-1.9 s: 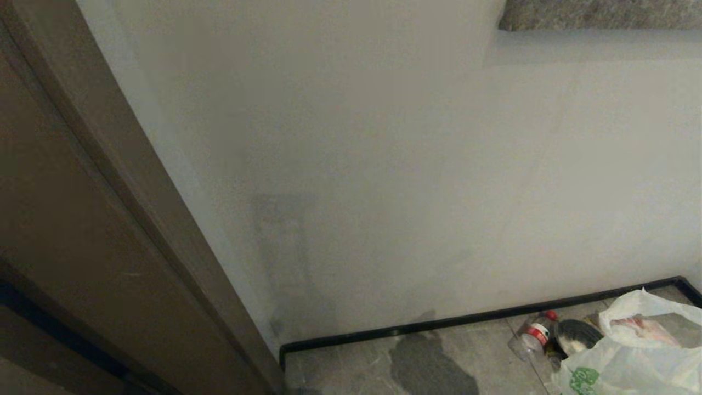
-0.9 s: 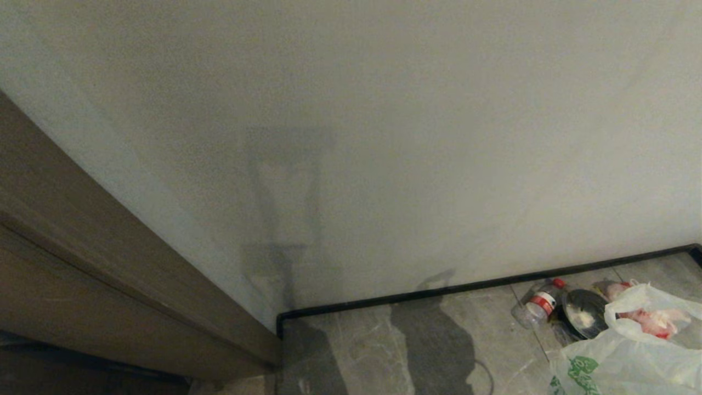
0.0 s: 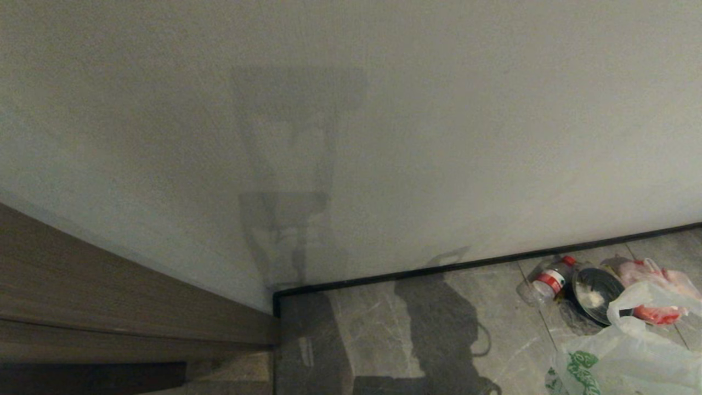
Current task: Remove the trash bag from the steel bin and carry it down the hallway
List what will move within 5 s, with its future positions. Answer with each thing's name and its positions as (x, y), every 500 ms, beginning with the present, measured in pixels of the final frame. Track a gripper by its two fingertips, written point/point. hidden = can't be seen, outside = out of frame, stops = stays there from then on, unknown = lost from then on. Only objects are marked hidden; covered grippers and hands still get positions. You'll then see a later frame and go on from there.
white plastic trash bag with green print: (636, 350) (640, 356) (621, 346) (586, 340) (548, 343) (513, 340) (479, 334) (445, 329) (439, 328) (452, 310) (474, 345)
robot's right gripper: outside outside (677, 333)/(679, 333) (618, 339)/(620, 338) (573, 333)/(575, 333) (532, 328)/(534, 327) (480, 314)/(481, 313) (463, 319)/(465, 318) (450, 326)/(474, 309) (479, 307)/(524, 290) (478, 311)/(530, 292)

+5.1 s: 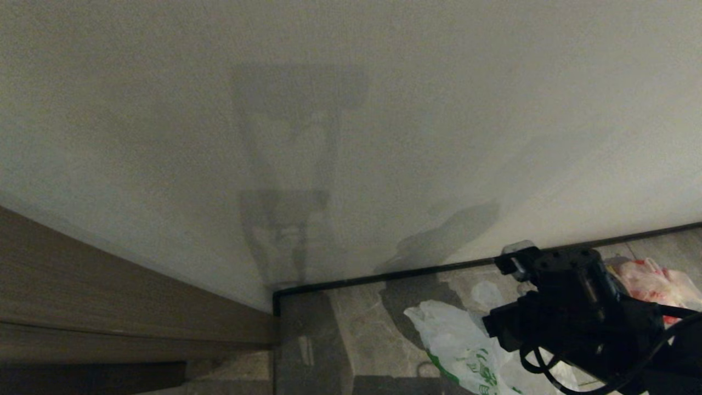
white plastic trash bag with green print: (477, 351) (429, 341) (418, 342) (424, 348) (423, 342) (426, 342) (431, 322) (436, 306) (440, 338) stops
robot's right gripper: (470, 308)/(522, 289) (456, 335)/(503, 310) (456, 354)/(494, 323) (477, 374)/(516, 337) (441, 323)/(486, 296) (468, 365)/(510, 332) (450, 310)/(503, 291) (476, 333)/(533, 315) (452, 349)/(499, 328) (441, 366)/(481, 337) (464, 359)/(512, 328)

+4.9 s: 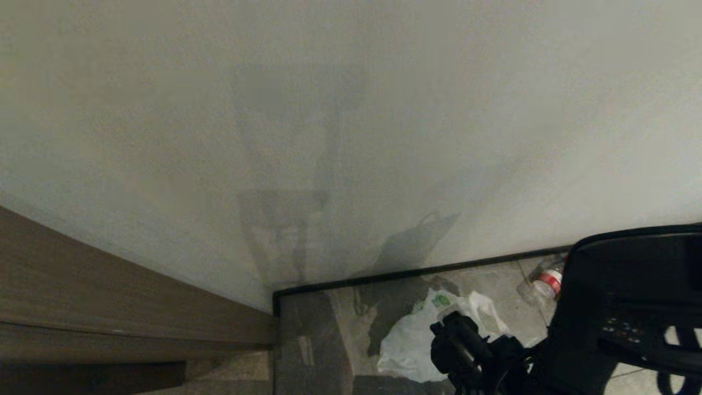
white plastic trash bag with green print: (439, 338) (441, 340) (443, 342) (443, 342) (442, 342) (442, 343) (445, 344) (445, 343) (431, 336) (417, 330) (416, 337)
robot's right gripper: (456, 362)/(500, 332) (497, 361)/(557, 337) (471, 356)/(524, 332) (468, 375)/(510, 343) (447, 363)/(487, 333) (466, 378)/(506, 343) (475, 378)/(518, 344) (475, 381)/(520, 345) (471, 364)/(523, 334) (451, 353)/(502, 325) (446, 379)/(488, 347)

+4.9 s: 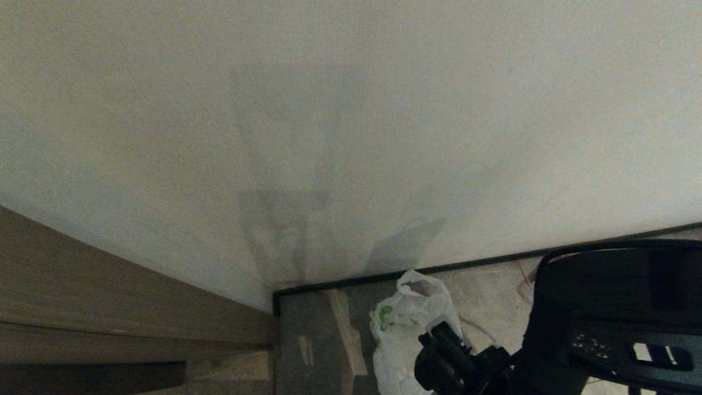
white plastic trash bag with green print: (416, 337) (417, 337) (420, 340) (435, 355) (429, 357) (439, 349) (434, 342) (426, 345) (427, 347) (433, 348) (435, 352)
robot's right gripper: (446, 373)/(490, 342) outside/(496, 360) outside/(521, 364) outside/(545, 363) (477, 381)/(528, 348) (495, 387)/(551, 356) (459, 363)/(514, 336) (448, 379)/(489, 346) outside/(505, 364) outside/(535, 366) outside/(550, 360)

